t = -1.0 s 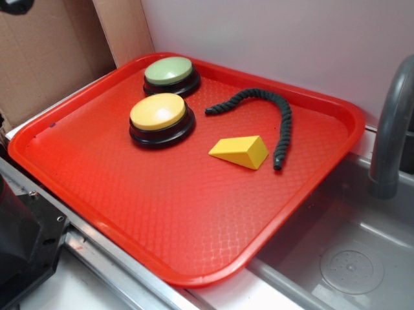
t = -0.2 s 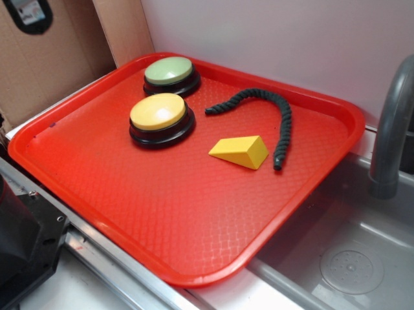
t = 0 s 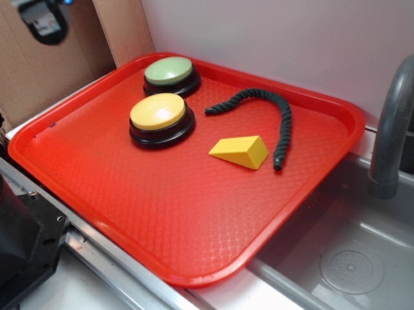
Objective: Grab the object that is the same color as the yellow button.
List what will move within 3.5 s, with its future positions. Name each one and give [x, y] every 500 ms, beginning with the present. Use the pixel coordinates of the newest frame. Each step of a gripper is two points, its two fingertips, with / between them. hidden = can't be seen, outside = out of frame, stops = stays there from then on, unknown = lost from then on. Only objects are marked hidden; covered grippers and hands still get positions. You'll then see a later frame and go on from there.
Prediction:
yellow wedge block: [242, 152] [242, 152] [242, 152] [242, 152] [241, 152] [240, 153] [184, 114] [115, 71]
robot's right gripper: [73, 8]/[72, 34] [162, 31]/[150, 61] [228, 87]/[203, 119] [259, 122]/[234, 152] [266, 143]/[243, 172] [270, 149]/[253, 172] [215, 106]/[212, 126] [133, 69]/[149, 82]

